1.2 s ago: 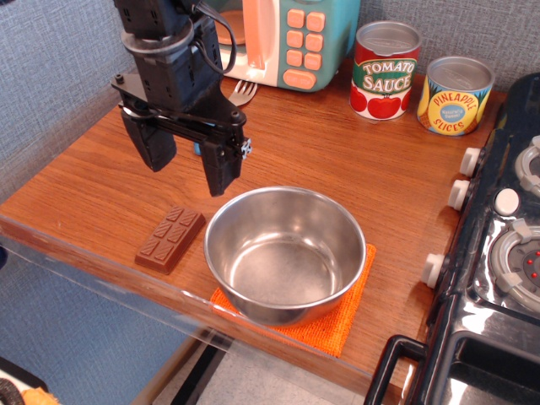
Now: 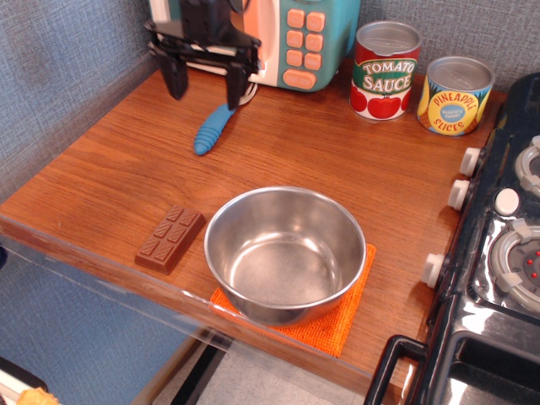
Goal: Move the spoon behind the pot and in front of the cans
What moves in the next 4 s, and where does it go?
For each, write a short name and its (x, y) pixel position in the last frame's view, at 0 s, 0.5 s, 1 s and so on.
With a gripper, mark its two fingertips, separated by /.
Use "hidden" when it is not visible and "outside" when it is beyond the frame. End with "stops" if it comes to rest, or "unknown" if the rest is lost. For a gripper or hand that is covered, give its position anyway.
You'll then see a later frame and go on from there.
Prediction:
blue-handled fork-like spoon: (224, 117) (224, 117) (224, 117) (224, 118) (270, 119) (347, 134) (375, 160) (380, 170) (380, 170)
black robot gripper: (177, 98)/(234, 108) (186, 113)/(230, 122) (194, 127)/(225, 136) (197, 135)/(223, 143) (240, 135)/(265, 144) (313, 150)/(341, 159) (345, 177)/(374, 187) (344, 178)/(389, 192) (336, 168)/(395, 186)

